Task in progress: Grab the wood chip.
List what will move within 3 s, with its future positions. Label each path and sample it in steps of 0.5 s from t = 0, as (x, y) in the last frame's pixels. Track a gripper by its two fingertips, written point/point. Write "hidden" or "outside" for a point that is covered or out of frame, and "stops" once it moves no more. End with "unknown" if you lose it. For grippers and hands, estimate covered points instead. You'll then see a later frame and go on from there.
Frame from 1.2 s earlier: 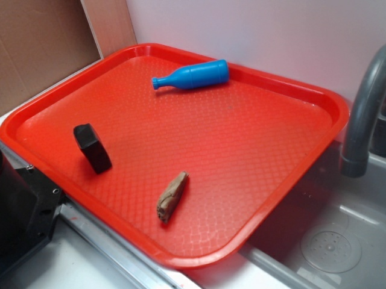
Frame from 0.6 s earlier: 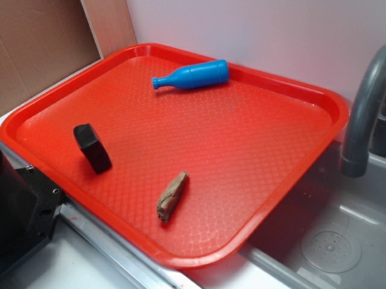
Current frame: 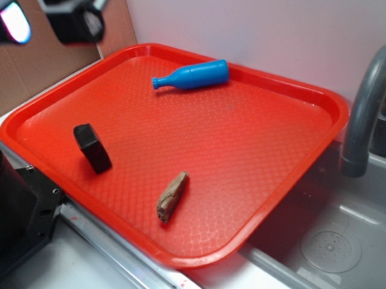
brown wood chip: (172, 197) (172, 197) (172, 197) (168, 185) (149, 127) (130, 68) (118, 33)
robot's right gripper: (31, 44)/(91, 42) (105, 114)/(162, 112) (150, 171)/(204, 180) (168, 199)/(216, 211) (174, 200)/(200, 206) (148, 107)/(175, 113) (104, 17)/(130, 20)

